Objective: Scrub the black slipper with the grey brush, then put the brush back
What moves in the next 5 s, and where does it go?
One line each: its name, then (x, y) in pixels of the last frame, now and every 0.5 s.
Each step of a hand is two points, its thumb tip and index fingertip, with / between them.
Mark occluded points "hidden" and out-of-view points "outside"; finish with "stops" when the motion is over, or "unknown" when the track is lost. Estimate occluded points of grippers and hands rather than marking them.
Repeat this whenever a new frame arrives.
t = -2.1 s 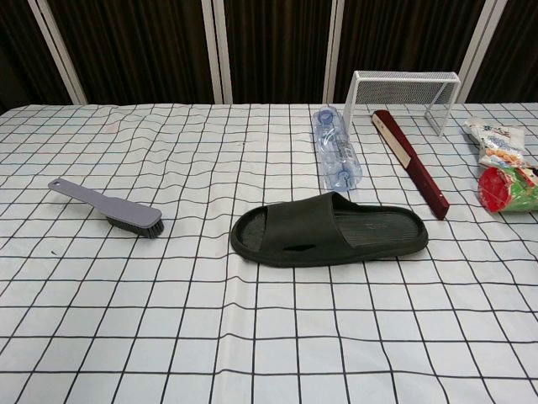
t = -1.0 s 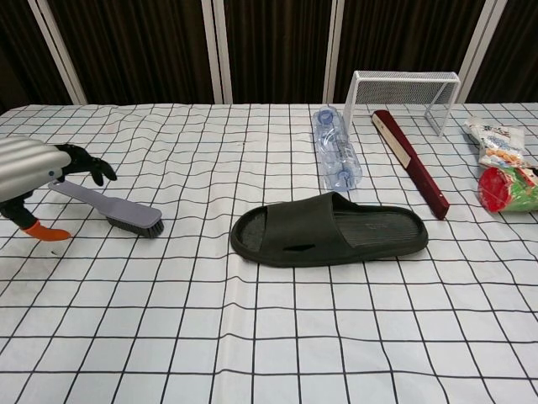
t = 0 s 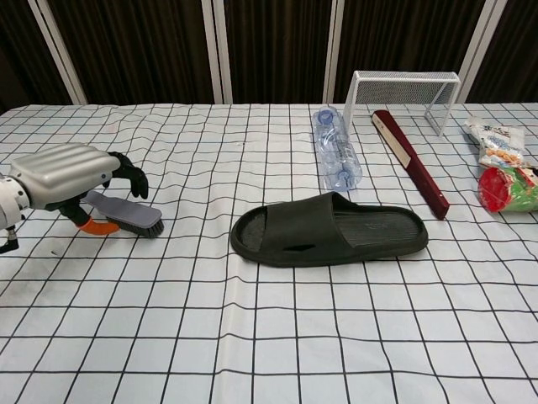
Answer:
grey brush: (114, 210) (114, 208) (113, 206) (112, 210) (111, 210) (114, 201) (137, 185) (190, 165) (229, 168) (255, 181) (272, 182)
left robot hand: (119, 227)/(145, 198) (126, 231)/(144, 208) (128, 228)/(144, 206) (129, 230)/(142, 208) (131, 229)/(142, 206) (135, 217)/(144, 192) (163, 194)/(170, 169) (219, 170)/(224, 146) (258, 174)/(263, 152) (285, 189)/(289, 167) (304, 189)/(307, 168)
right robot hand: outside outside outside outside outside outside outside (483, 270)/(428, 224) (418, 265)/(355, 223) (376, 273)/(321, 228) (356, 285)/(298, 240)

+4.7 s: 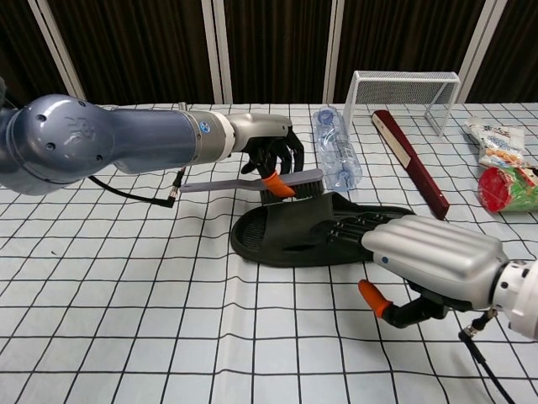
grey brush: (264, 185) (278, 180) (292, 180) (276, 182) (249, 184) (275, 189) (270, 191) (236, 185) (196, 176) (114, 218) (69, 268)
black slipper: (326, 232) (325, 231) (324, 231) (324, 231) (327, 233) (332, 233) (333, 233) (335, 232) (338, 230) stops
left robot hand: (295, 194)/(298, 173) (310, 187)/(312, 165) (325, 185)/(326, 163) (308, 189)/(311, 169) (281, 194)/(287, 174) (308, 196)/(312, 175) (302, 198)/(308, 174) (269, 194)/(278, 166) (228, 184)/(240, 154) (145, 231)/(164, 196) (96, 291)/(135, 243)
right robot hand: (361, 281)/(308, 234) (352, 287)/(291, 243) (347, 292)/(280, 250) (344, 297)/(285, 253) (339, 304)/(289, 260) (337, 307)/(284, 266) (339, 307)/(286, 265) (354, 303)/(302, 260) (441, 264)/(397, 216) (536, 215)/(503, 163) outside

